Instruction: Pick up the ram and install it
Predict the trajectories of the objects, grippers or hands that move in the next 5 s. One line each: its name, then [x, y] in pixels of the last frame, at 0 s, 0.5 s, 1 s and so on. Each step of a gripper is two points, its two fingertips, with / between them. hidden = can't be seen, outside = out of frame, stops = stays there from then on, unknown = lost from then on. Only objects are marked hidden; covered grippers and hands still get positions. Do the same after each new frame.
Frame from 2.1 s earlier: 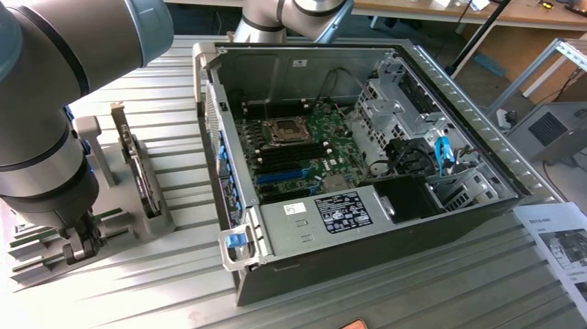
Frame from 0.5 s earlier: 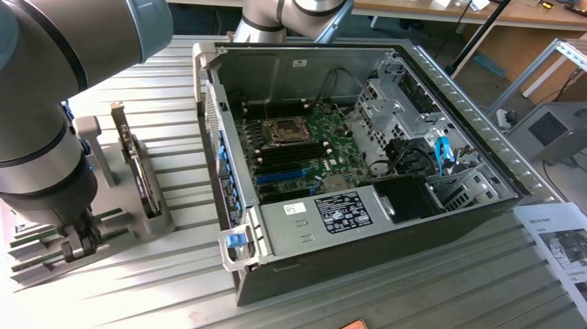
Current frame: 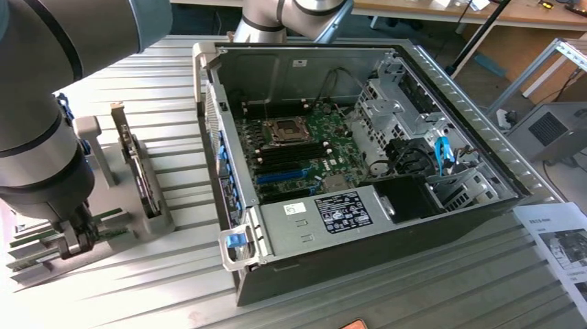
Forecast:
green RAM stick: [68, 248] [63, 242] [59, 237] [56, 232] [52, 228] [48, 224] [46, 221] [43, 218] [40, 214] [36, 208] [32, 204]
gripper: [98, 241]/[98, 242] [94, 236]/[94, 237] [89, 229]/[90, 231] [86, 226]/[87, 227] [83, 220]/[83, 222] [80, 217]/[80, 218] [77, 212]/[77, 213] [74, 209]/[75, 211] [72, 206]/[72, 207] [68, 201]/[68, 202] [64, 196]/[65, 197]

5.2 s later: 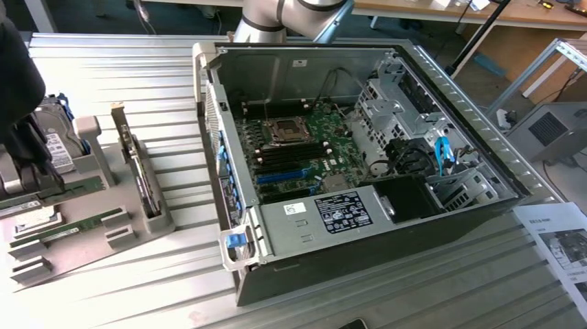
green RAM stick: [31, 202] [27, 197] [24, 192] [21, 188] [18, 184] [16, 182] [15, 182] [15, 181] [14, 180] [17, 179] [26, 178]
gripper: [63, 194]/[63, 195] [59, 188]/[59, 190] [56, 184]/[56, 185] [52, 179]/[53, 181] [49, 175]/[49, 176] [46, 171]/[47, 173] [45, 169]/[45, 171] [45, 169]/[45, 171] [45, 169]/[45, 171] [46, 169]/[47, 170] [56, 168]/[56, 169]

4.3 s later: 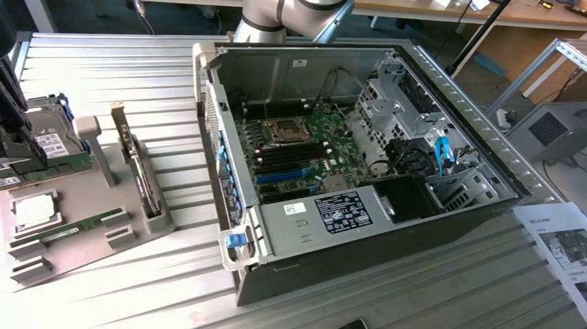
green RAM stick: [14, 180] [22, 179] [31, 177] [40, 175] [49, 174] [58, 172] [69, 169] [81, 167] [94, 165] [106, 163] [119, 161]
gripper: [45, 169]/[45, 171] [52, 168]/[52, 170] [62, 167]/[62, 168] [73, 165]/[73, 167] [85, 163]/[85, 164] [97, 160]/[98, 162] [109, 158]/[110, 159] [121, 156]/[121, 157] [134, 153]/[134, 155] [144, 152]/[144, 153] [154, 150]/[155, 151]

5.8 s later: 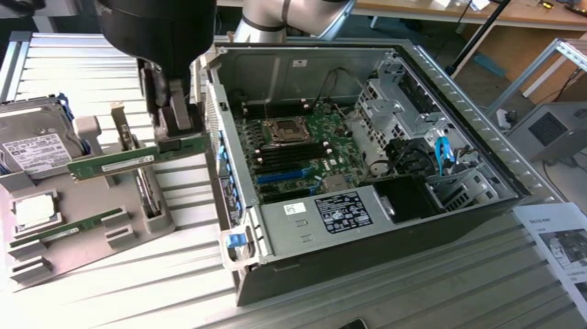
green RAM stick: [139, 158] [153, 157] [167, 155] [181, 154] [193, 152] [206, 150] [219, 149] [231, 147] [242, 146] [253, 145] [263, 143]
gripper: [173, 147]/[174, 149] [187, 146]/[188, 147] [199, 144]/[200, 145] [209, 143]/[210, 144] [223, 141]/[223, 142] [231, 140]/[232, 141] [242, 138]/[243, 140] [255, 137]/[256, 138] [264, 136]/[265, 137] [275, 134]/[276, 135] [285, 133]/[286, 134]

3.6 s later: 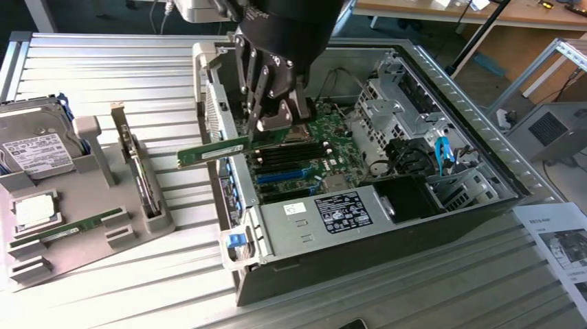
green RAM stick: [234, 147] [244, 146] [255, 144] [266, 143] [276, 142] [288, 140] [299, 139] [309, 138] [316, 137] [323, 136] [328, 135]
gripper: [257, 137]/[258, 138] [266, 135]/[267, 137] [277, 134]/[278, 135] [287, 133]/[288, 134] [297, 132]/[298, 133] [307, 130]/[308, 131] [318, 129]/[319, 130] [328, 128]/[329, 129] [336, 127]/[336, 128] [345, 126]/[346, 126] [348, 125]/[349, 126]

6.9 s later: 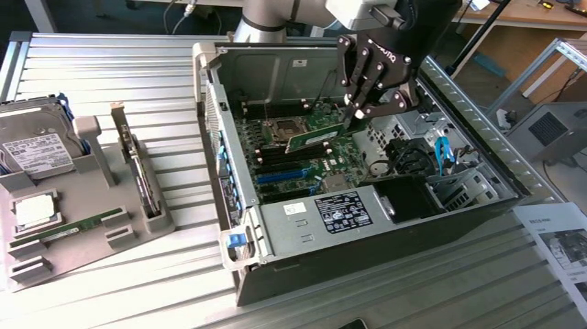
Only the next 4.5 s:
green RAM stick: [328, 133] [327, 129] [326, 124] [324, 120] [323, 115] [322, 111] stops
gripper: [350, 123]/[351, 124] [348, 118]/[349, 119] [346, 114]/[347, 115] [345, 110]/[345, 111] [343, 107]/[344, 108] [342, 103]/[342, 104] stops

